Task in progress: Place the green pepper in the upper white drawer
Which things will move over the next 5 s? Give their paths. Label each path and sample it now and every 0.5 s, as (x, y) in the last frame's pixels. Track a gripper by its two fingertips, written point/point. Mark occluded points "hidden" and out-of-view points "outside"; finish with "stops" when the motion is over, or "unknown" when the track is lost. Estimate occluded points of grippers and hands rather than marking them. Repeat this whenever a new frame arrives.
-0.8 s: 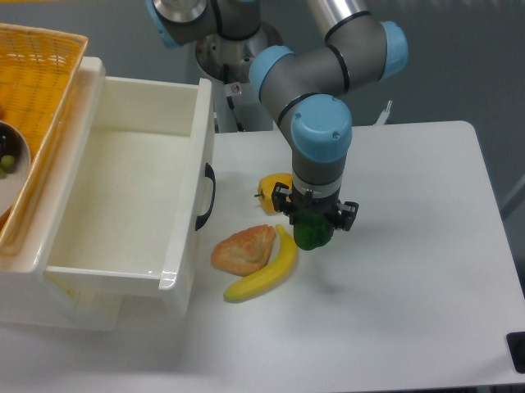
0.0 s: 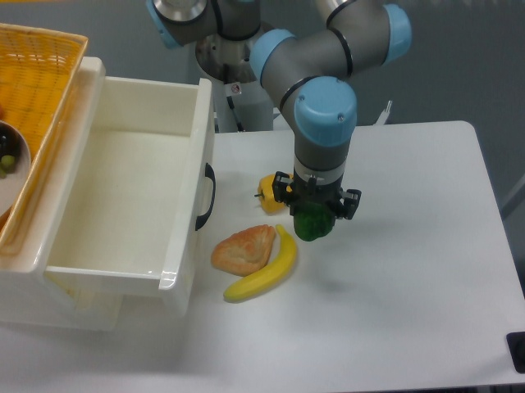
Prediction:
green bell pepper: (313, 221) (303, 193) (277, 166) (250, 153) (209, 157) (178, 163) (157, 167) (144, 170) (138, 171) (147, 202) (145, 209)
gripper: (330, 222)/(299, 214) (320, 196)/(286, 190) (301, 166)/(263, 161) (271, 150)/(231, 144) (232, 156)/(191, 148) (194, 165)/(154, 154) (176, 171)/(137, 158) (162, 175)/(124, 162) (157, 178)/(120, 165) (157, 178)/(108, 159) (159, 174)/(105, 153)

